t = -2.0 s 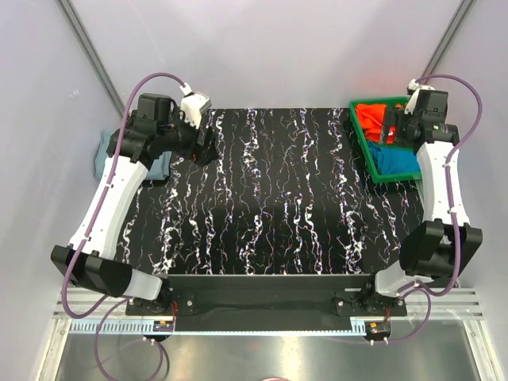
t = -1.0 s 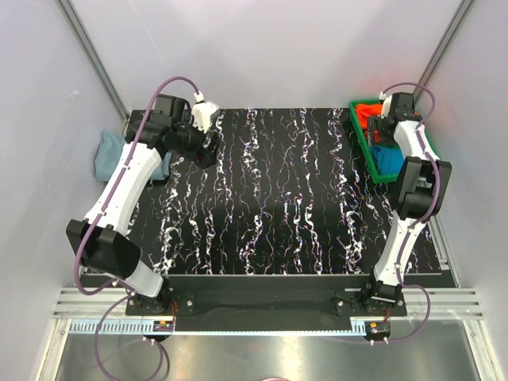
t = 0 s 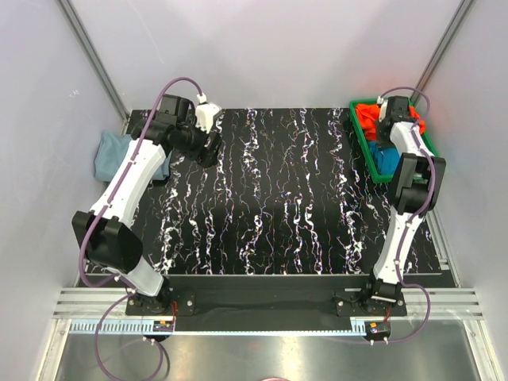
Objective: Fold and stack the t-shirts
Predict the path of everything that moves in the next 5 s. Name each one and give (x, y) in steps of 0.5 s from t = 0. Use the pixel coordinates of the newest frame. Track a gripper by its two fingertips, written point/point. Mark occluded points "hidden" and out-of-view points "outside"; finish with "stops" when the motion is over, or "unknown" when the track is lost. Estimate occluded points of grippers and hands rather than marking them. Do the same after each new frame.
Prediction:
teal blue t-shirt: (398, 159) (384, 140) (316, 157) (278, 187) (274, 207) stops
robot's left gripper: (196, 150)/(216, 162) (186, 139)/(210, 145) (174, 128)/(199, 125) (154, 127)/(179, 122) (159, 135)/(184, 131) (162, 156)/(188, 158) (180, 185)/(204, 192) (182, 192)/(205, 202) (180, 187)/(204, 197) (180, 184)/(203, 194) (179, 182)/(203, 191)
robot's right gripper: (383, 146)/(383, 146) (394, 100)/(394, 100) (309, 104)/(309, 104) (290, 100)/(290, 100) (332, 173)/(352, 172) (297, 163)/(314, 143) (293, 199)/(310, 186) (292, 241)/(296, 216) (277, 236)/(277, 217) (278, 244)/(277, 226) (278, 255)/(277, 239)

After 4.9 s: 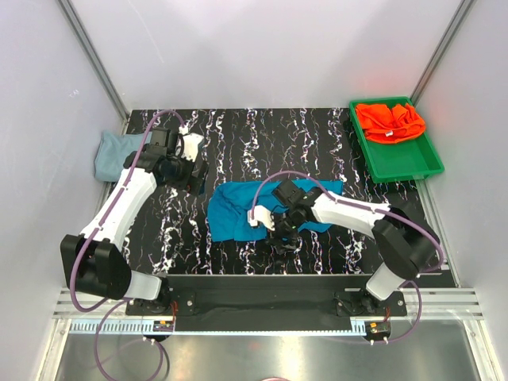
teal blue t-shirt: (274, 209) (274, 209) (273, 207) (277, 197) (287, 177) (295, 155) stops
robot's left gripper: (179, 182)/(203, 191) (179, 182)/(203, 192) (176, 180)/(200, 190) (194, 189)/(215, 202) (217, 203)/(233, 216) (221, 187)/(239, 201) (225, 174)/(241, 188) (231, 175)/(246, 190) (240, 184)/(251, 196) (239, 186)/(246, 193) (238, 189)/(238, 189)
robot's right gripper: (278, 254)/(277, 237) (274, 244)/(274, 237) (275, 220)/(275, 220) (288, 150)/(288, 150) (305, 102)/(305, 102) (309, 65)/(309, 65) (307, 73)/(307, 73) (306, 80)/(306, 80) stops

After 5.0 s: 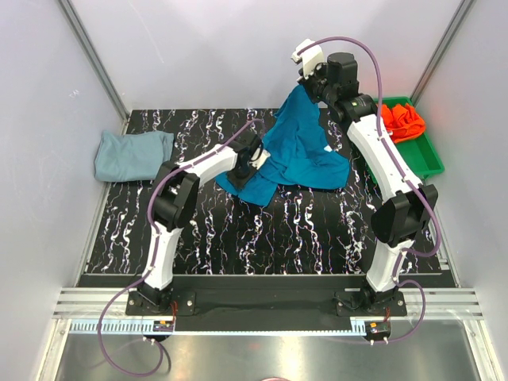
teal blue t-shirt: (294, 154) (293, 155) (292, 156) (291, 157) (290, 157) (280, 157) (276, 147) (282, 163) (285, 194) (271, 209) (273, 197)
robot's left gripper: (238, 189)/(238, 189) (234, 186)/(234, 186) (233, 190)/(234, 191) (230, 198)/(233, 200) (228, 184)/(228, 184) (197, 120)/(197, 120) (162, 96)/(162, 96) (101, 103)/(101, 103) (157, 105)/(157, 105) (183, 142)/(183, 142) (189, 133)/(189, 133)
robot's right gripper: (306, 82)/(306, 82) (306, 84)/(306, 84) (307, 84)/(307, 84) (307, 86)/(307, 86) (310, 84)/(310, 84) (335, 107)/(335, 107) (373, 65)/(373, 65) (439, 107)/(439, 107) (386, 52)/(386, 52) (339, 114)/(339, 114) (333, 109)/(333, 109)

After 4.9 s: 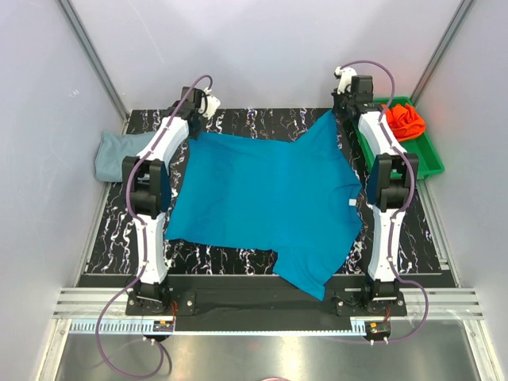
teal blue t-shirt: (273, 198) (275, 191) (276, 187) (276, 187) (276, 188) (276, 189) (276, 190) (276, 193) stops
robot's left gripper: (189, 134)/(189, 134) (186, 138)/(186, 138) (183, 139)/(183, 139) (181, 142)/(181, 142) (180, 142)/(180, 142) (180, 146)/(180, 146) (181, 149)/(181, 149) (181, 154)/(181, 154) (183, 164)/(183, 164) (185, 172)/(185, 172) (179, 163)/(198, 172)
robot's right gripper: (333, 110)/(333, 110) (331, 98)/(331, 98) (329, 128)/(329, 128) (336, 107)/(336, 107) (336, 127)/(336, 127) (339, 124)/(339, 124) (344, 129)/(344, 129) (344, 142)/(344, 142) (344, 147)/(344, 147) (339, 156)/(339, 156) (328, 152)/(344, 148)

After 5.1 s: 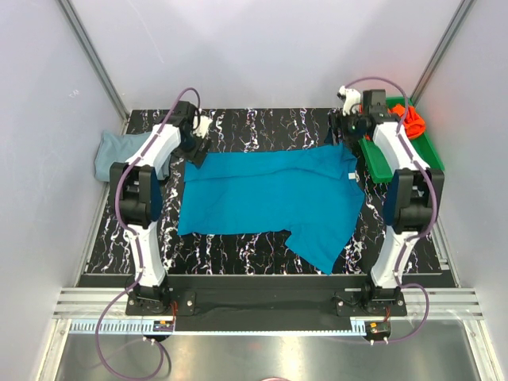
robot's left gripper: (180, 159)/(199, 168) (186, 159)/(204, 168) (189, 160)/(207, 169) (188, 165)/(206, 174) (190, 166)/(208, 174) (193, 162)/(210, 170) (193, 160)/(210, 168) (190, 163)/(208, 171) (193, 155)/(211, 163) (191, 162)/(210, 170) (191, 161)/(209, 169)
robot's right gripper: (325, 142)/(340, 138) (305, 157)/(315, 156) (302, 158)/(312, 157) (307, 161)/(309, 161) (305, 164)/(307, 164) (304, 179)/(309, 177) (304, 159)/(310, 157) (301, 169)/(306, 168) (299, 183)/(305, 181) (298, 164)/(304, 162) (317, 178)/(323, 177)

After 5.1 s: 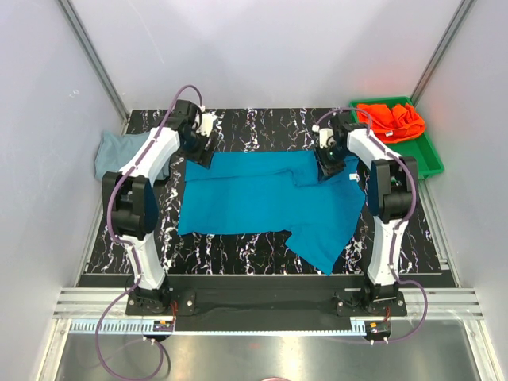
robot's left gripper: (191, 160)/(209, 167) (192, 160)/(211, 168) (196, 169)/(214, 176) (196, 167)/(214, 172) (194, 160)/(211, 165) (176, 137)/(200, 145) (176, 190)/(198, 196) (177, 187)/(199, 194) (175, 185)/(197, 191) (170, 183)/(193, 188) (168, 182)/(191, 186)
robot's right gripper: (319, 180)/(325, 179) (324, 182)/(330, 180) (322, 156)/(328, 155) (327, 159)/(334, 158) (326, 152)/(333, 152) (331, 147)/(343, 142) (330, 231)/(332, 218) (333, 259)/(330, 245) (325, 266)/(320, 254) (333, 270)/(329, 257) (329, 256)/(329, 255)

